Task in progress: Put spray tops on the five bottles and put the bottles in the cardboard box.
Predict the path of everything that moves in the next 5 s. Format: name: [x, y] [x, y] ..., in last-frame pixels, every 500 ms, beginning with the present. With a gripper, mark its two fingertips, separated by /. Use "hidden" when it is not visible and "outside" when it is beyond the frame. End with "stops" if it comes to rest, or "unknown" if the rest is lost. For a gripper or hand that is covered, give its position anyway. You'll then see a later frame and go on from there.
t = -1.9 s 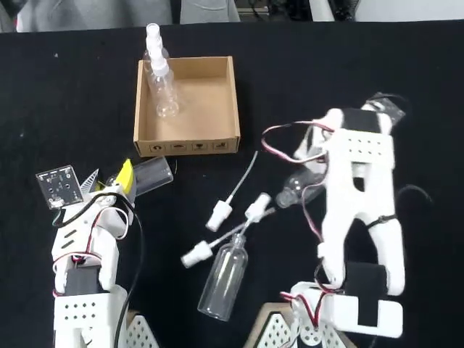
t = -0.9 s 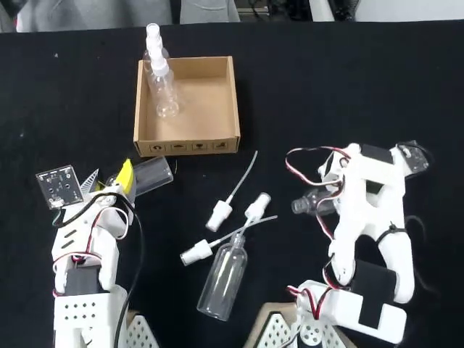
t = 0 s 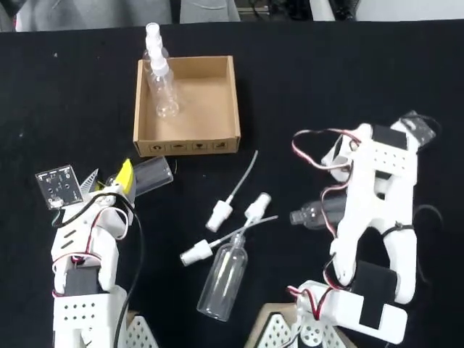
clear plastic bottle: [330, 212] [330, 212] [330, 212] [330, 212] [330, 212] [330, 216] [331, 219] [331, 220] [332, 222] stops
right gripper: [341, 180]/[355, 210] [335, 187]/[366, 202] [330, 198]/[364, 198] [327, 210]/[354, 196] [324, 223]/[344, 193] [317, 227]/[335, 196] [313, 226]/[334, 199] [314, 226]/[333, 203] [316, 227]/[335, 205] [317, 228]/[336, 208] [317, 228]/[337, 209]

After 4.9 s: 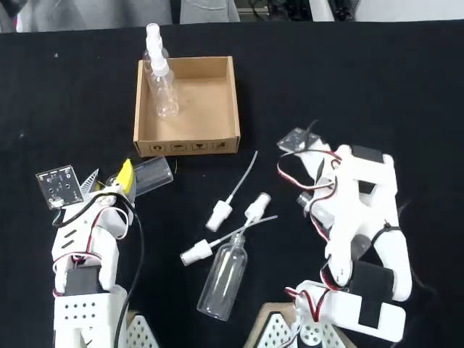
clear plastic bottle: [334, 225] [331, 223] [313, 207] [300, 194] [308, 193] [319, 191] [326, 191] [328, 187] [339, 183] stops
left gripper: [99, 169]/[128, 159] [99, 169]/[128, 159] [99, 169]/[128, 159] [99, 169]/[128, 159] [99, 169]/[128, 159] [99, 170]/[129, 161] [112, 169]/[144, 165] [160, 181]/[195, 181] [203, 194]/[230, 207] [224, 197]/[247, 212] [234, 202]/[254, 216]
right gripper: [318, 229]/[337, 210] [314, 224]/[334, 207] [299, 207]/[322, 196] [288, 191]/[314, 187] [297, 184]/[323, 185] [308, 181]/[334, 185] [315, 178]/[341, 186] [317, 170]/[344, 179] [326, 165]/[356, 176] stops

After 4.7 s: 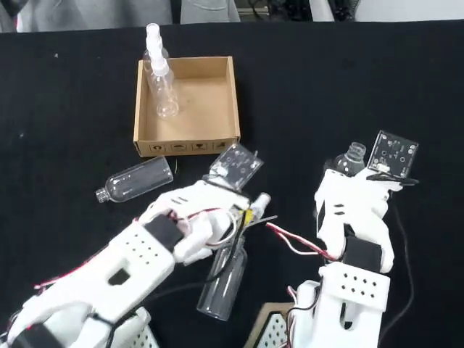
clear plastic bottle: [339, 184] [339, 184] [339, 184] [339, 184] [339, 184] [339, 184] [339, 184] [339, 184] [333, 183] [320, 182] [319, 182]
clear plastic bottle: [223, 279] [223, 279] [223, 279] [220, 278] [213, 278] [206, 275] [201, 270] [202, 265] [201, 268] [199, 257] [199, 257]
white spray top with tube: [253, 215] hidden hidden hidden [228, 204] [222, 199] [210, 189] [198, 173] [181, 152] [157, 136] [152, 133]
white spray top with tube: [208, 247] [207, 247] [207, 246] hidden [197, 236] [192, 234] [185, 231] [185, 224] [181, 213] [169, 197] [167, 192]
left gripper: [233, 199]/[254, 214] [235, 203]/[254, 218] [237, 208]/[254, 221] [240, 210]/[251, 219] [233, 202]/[243, 207] [220, 189]/[232, 193] [208, 177]/[221, 180] [194, 155]/[211, 157] [174, 135]/[191, 134] [150, 125]/[166, 120] [142, 122]/[161, 116]
right gripper: [326, 165]/[356, 176] [326, 165]/[356, 176] [326, 165]/[356, 176] [326, 165]/[356, 176] [326, 165]/[356, 176] [326, 165]/[356, 176] [326, 165]/[356, 176] [326, 165]/[356, 176] [320, 163]/[350, 174] [305, 165]/[337, 172] [304, 165]/[336, 172]

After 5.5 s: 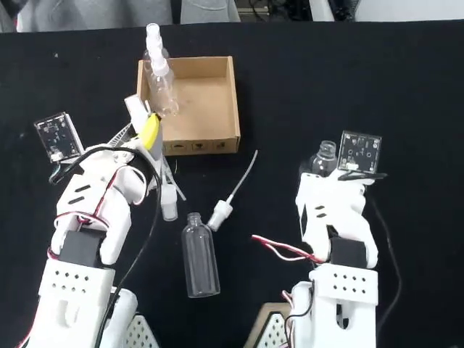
white spray top with tube: [146, 130] [148, 137] [156, 157] [162, 174] [166, 186] [198, 197] [195, 195] [194, 193] [193, 192] stops
white spray top with tube: [166, 190] [156, 197] [150, 215] [145, 228] [142, 234] [162, 244] stops
left gripper: [136, 120]/[155, 113] [138, 128]/[157, 123] [150, 146]/[169, 147] [160, 161]/[177, 165] [164, 172]/[181, 176] [167, 181]/[189, 186] [168, 181]/[192, 186] [177, 182]/[201, 186] [184, 182]/[207, 186] [187, 180]/[207, 184] [190, 179]/[207, 183]

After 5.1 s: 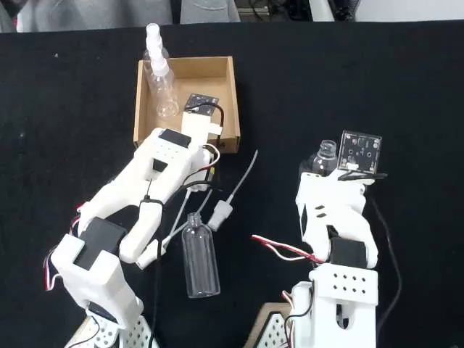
clear plastic bottle: [317, 182] [317, 182] [317, 182] [317, 182] [322, 180] [317, 179] [303, 180] [287, 183] [267, 191] [256, 196] [251, 199]
white spray top with tube: [193, 189] [188, 187] [185, 183] [182, 176] [176, 160] [162, 143] [145, 128] [135, 125] [145, 123] [156, 123] [164, 124]
white spray top with tube: [162, 244] [165, 254] [170, 260] stops
left gripper: [191, 179]/[207, 183] [187, 173]/[204, 177] [184, 166]/[202, 169] [179, 158]/[197, 160] [168, 145]/[187, 144] [152, 134]/[169, 128] [135, 123]/[148, 114] [125, 123]/[136, 112] [135, 122]/[146, 111] [145, 122]/[158, 111] [153, 122]/[165, 112]
right gripper: [302, 165]/[334, 172] [302, 165]/[334, 172] [302, 165]/[334, 172] [302, 165]/[334, 172] [306, 161]/[341, 166] [299, 159]/[336, 161] [284, 162]/[322, 159] [265, 169]/[303, 159] [246, 181]/[279, 163] [236, 189]/[267, 167] [231, 193]/[260, 170]

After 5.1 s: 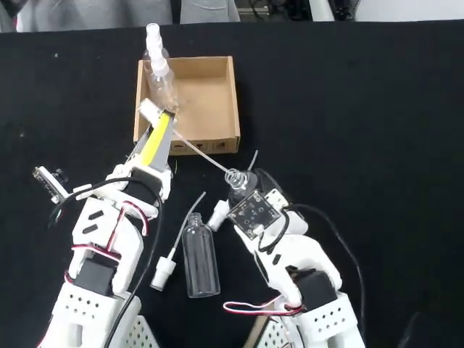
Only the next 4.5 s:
white spray top with tube: [166, 124] [173, 130] [194, 143] [206, 153] [209, 155] [211, 156] [211, 157] [229, 171] [236, 173] [241, 171]
left gripper: [154, 123]/[167, 112] [161, 128]/[174, 118] [180, 140]/[195, 131] [193, 149]/[210, 144] [194, 149]/[212, 145] [196, 150]/[214, 147] [196, 150]/[215, 148] [198, 153]/[220, 152] [190, 150]/[213, 148] [180, 146]/[202, 142]

